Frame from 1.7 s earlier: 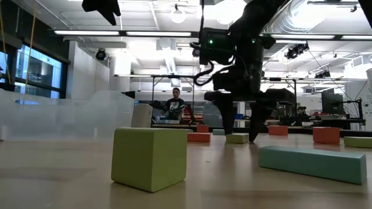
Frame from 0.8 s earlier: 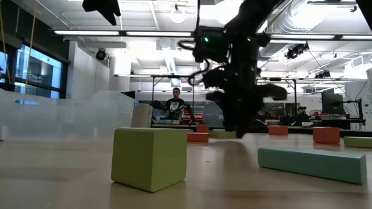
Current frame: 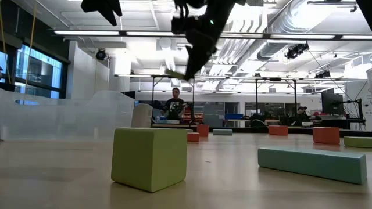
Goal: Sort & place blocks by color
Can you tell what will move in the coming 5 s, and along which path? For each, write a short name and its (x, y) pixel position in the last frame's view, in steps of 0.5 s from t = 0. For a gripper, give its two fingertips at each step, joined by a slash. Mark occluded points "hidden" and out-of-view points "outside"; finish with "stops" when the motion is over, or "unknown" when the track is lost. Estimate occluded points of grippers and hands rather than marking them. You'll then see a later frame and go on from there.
flat green block: (176, 75) (170, 52) (164, 28) (159, 22) (157, 20) (157, 21) (148, 28) (128, 40) (108, 52) (88, 70) (68, 92)
robot's left gripper: (117, 22)/(120, 18) (127, 21)/(131, 15) (144, 20)/(148, 13) (153, 24)/(158, 16) (155, 25)/(159, 20) (159, 22)/(159, 21) (155, 25)/(155, 25) (128, 35)/(128, 35) (110, 42)/(110, 42) (83, 74)/(83, 74) (56, 103)/(56, 103)
robot's right gripper: (186, 79)/(187, 79) (174, 46)/(176, 46) (172, 36)/(173, 34) (168, 31)/(169, 30) (164, 27)/(166, 26) (164, 28)/(166, 26) (163, 27)/(168, 24) (174, 20)/(180, 16) (202, 45)/(208, 41) (203, 48)/(209, 45) (203, 49)/(209, 46)

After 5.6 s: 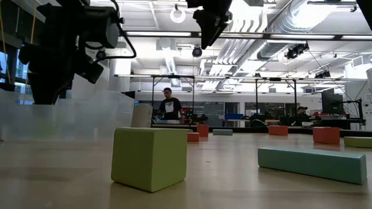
robot's left gripper: (43, 119)/(43, 119) (44, 119)/(43, 119) (64, 96)/(62, 96) (113, 70)/(112, 70) (131, 58)/(131, 58) (135, 55)/(136, 56) (131, 58)/(132, 59) (127, 60)/(129, 60) (127, 60)/(129, 61) (127, 60)/(129, 61) (130, 59)/(132, 60)
robot's right gripper: (203, 49)/(209, 46) (203, 49)/(209, 46) (206, 50)/(212, 47) (226, 50)/(232, 49) (217, 50)/(226, 53) (213, 59)/(219, 64) (215, 80)/(217, 84) (217, 108)/(217, 109) (215, 119)/(216, 119) (216, 125)/(217, 125) (216, 125)/(217, 125)

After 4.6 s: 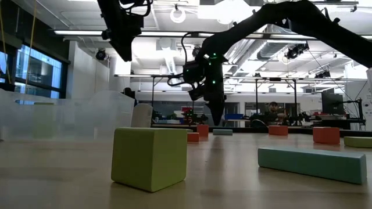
flat teal block: (223, 132) (223, 132) (223, 132) (223, 132) (223, 132) (223, 132) (223, 132) (222, 123) (218, 96) (226, 78) (237, 87)
robot's right gripper: (217, 125)/(218, 125) (216, 125)/(217, 125) (219, 125)/(219, 122) (207, 126)/(207, 124) (216, 128)/(216, 126) (220, 135)/(221, 133) (221, 135)/(221, 135) (223, 127)/(224, 127) (214, 96)/(216, 96) (223, 80)/(225, 80) (234, 89)/(236, 89)

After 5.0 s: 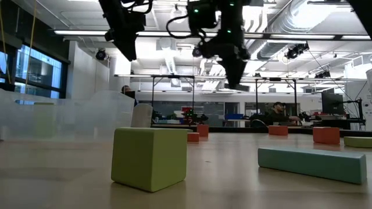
flat teal block: (237, 87) (285, 77) (323, 34) (355, 11) hidden hidden hidden hidden hidden hidden hidden
robot's right gripper: (234, 89)/(236, 89) (279, 83)/(282, 84) (315, 31)/(319, 39) outside/(364, 12) outside outside outside outside outside outside outside

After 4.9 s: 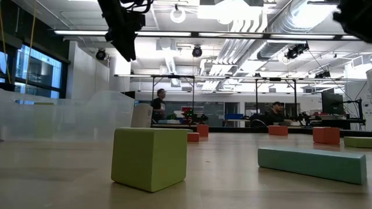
robot's left gripper: (130, 60)/(133, 60) (128, 59)/(131, 54) (95, 39)/(91, 30) (51, 9)/outside outside outside outside outside outside outside outside
robot's right gripper: outside outside (348, 21)/(354, 26) (313, 30)/(316, 34) (286, 40)/(289, 44) (266, 46)/(269, 49) (265, 46)/(268, 50) (265, 46)/(268, 50) (265, 46)/(268, 50) (265, 46)/(267, 50) (258, 44)/(261, 49)

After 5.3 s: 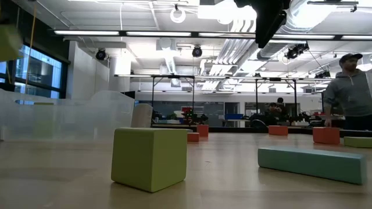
flat green block: (44, 120) (44, 120) (44, 120) (44, 120) (44, 120) (44, 120) (44, 120) (44, 120) (51, 120) stops
thick green block: (3, 44) (70, 48) (94, 67) (90, 101) (84, 120) (83, 125) (83, 129) (84, 129) (93, 128) stops
translucent plastic bin: (66, 117) (66, 117) (66, 117) (66, 117) (66, 117) (66, 117) (66, 117) (67, 117) (76, 117) stops
robot's left gripper: outside (95, 37)/(95, 37) (102, 70)/(102, 70) (88, 109)/(87, 108) (85, 125)/(84, 125) (83, 129)/(81, 129) (85, 128)/(78, 129) (100, 112)/(93, 111) (115, 101)/(111, 100) (113, 97)/(109, 96) (114, 83)/(110, 83)
robot's right gripper: (258, 44)/(261, 49) (256, 44)/(260, 48) (242, 41)/(249, 47) (237, 46)/(245, 50) (234, 48)/(242, 53) (232, 47)/(240, 52) (231, 48)/(239, 52) (230, 51)/(240, 54) (238, 63)/(246, 66) (246, 70)/(253, 72) (253, 77)/(262, 79)

